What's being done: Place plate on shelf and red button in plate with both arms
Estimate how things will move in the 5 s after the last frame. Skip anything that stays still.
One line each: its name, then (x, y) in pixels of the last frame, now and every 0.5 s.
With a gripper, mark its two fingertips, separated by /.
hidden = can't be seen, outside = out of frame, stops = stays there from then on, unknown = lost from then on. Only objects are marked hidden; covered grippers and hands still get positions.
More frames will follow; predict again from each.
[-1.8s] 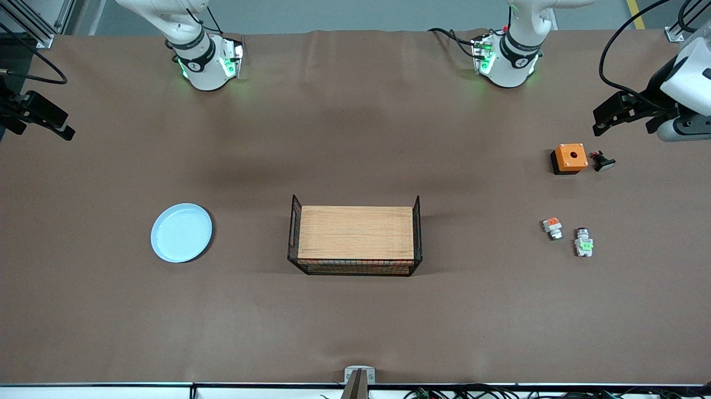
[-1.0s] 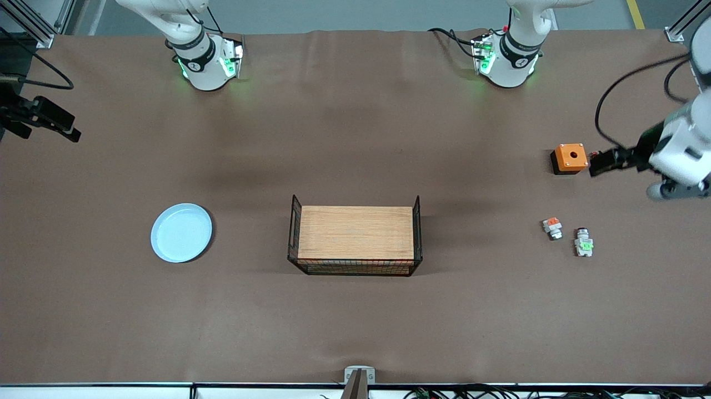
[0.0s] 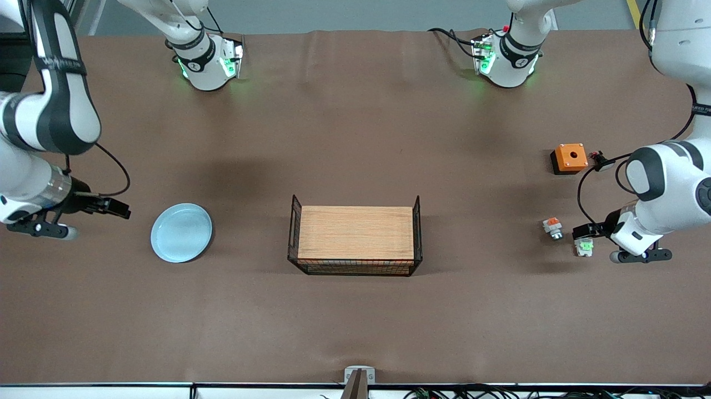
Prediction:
light blue plate: (181, 233) (181, 233) (181, 233) (181, 233) (181, 233) (181, 233) (179, 233) (164, 213) (171, 171) (215, 135) (283, 136)
white and green push button: (583, 242) (583, 242) (587, 244) (591, 247) (596, 240) (593, 233) (584, 226) (580, 213) (575, 202) (565, 195) (547, 192)
robot's left gripper: (576, 237)/(605, 235) (573, 243)/(598, 242) (578, 245)/(592, 246) (583, 251)/(596, 252) (592, 241)/(607, 242) (586, 236)/(601, 236) (575, 230)/(591, 229) (570, 217)/(587, 217) (569, 201)/(586, 201) (557, 199)/(575, 199) (538, 196)/(556, 195)
robot's right gripper: (94, 210)/(127, 215) (118, 224)/(147, 229) (133, 222)/(159, 228) (145, 224)/(164, 229) (148, 226)/(162, 230) (153, 228)/(157, 229) (154, 227)/(154, 228) (129, 211)/(130, 211) (125, 154)/(127, 154) (183, 104)/(184, 105) (270, 96)/(270, 97)

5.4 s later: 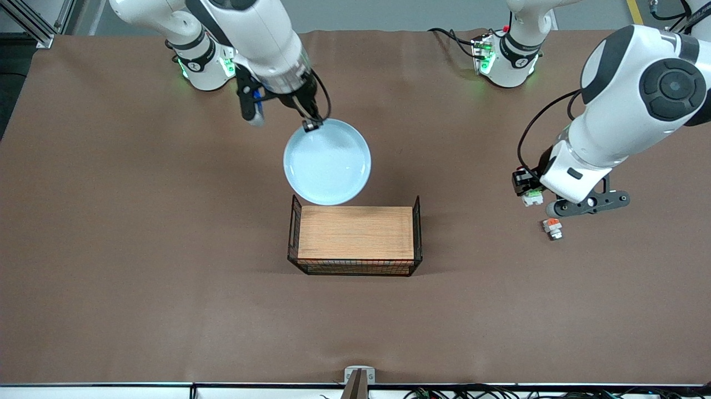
light blue plate: (327, 162) (343, 190) (356, 214) (354, 224) (351, 228) stops
white and green push button: (529, 188) (489, 191) (450, 195) (421, 202) (400, 209) (390, 213) (380, 216) (368, 221) (364, 226) stops
robot's left gripper: (519, 192)/(536, 189) (485, 192)/(501, 187) (441, 202)/(455, 195) (410, 211)/(423, 202) (396, 218)/(408, 209) (381, 222)/(393, 213) (378, 223)/(389, 215) (360, 226)/(371, 217) (361, 233)/(386, 212) (443, 215)/(474, 192) (529, 193)/(567, 174)
robot's right gripper: (319, 123)/(320, 124) (347, 155)/(347, 156) (352, 180)/(352, 181) (348, 191)/(349, 192) (346, 195)/(346, 198) (336, 191)/(339, 216) (336, 181)/(341, 214) (318, 157)/(332, 190) (273, 139)/(297, 168) (214, 129)/(248, 150) (135, 127)/(176, 137)

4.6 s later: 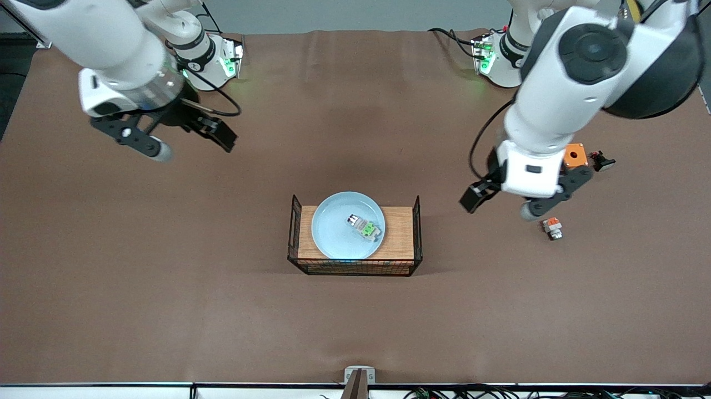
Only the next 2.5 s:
robot's left gripper: (469, 209)/(502, 186) (547, 188)/(588, 170) (590, 161)/(636, 151) (596, 127)/(643, 124) (592, 126)/(638, 124) (595, 131)/(642, 129)
robot's right gripper: (192, 129)/(229, 147) (116, 128)/(158, 136) (64, 135)/(108, 137) (46, 138)/(90, 141) stops

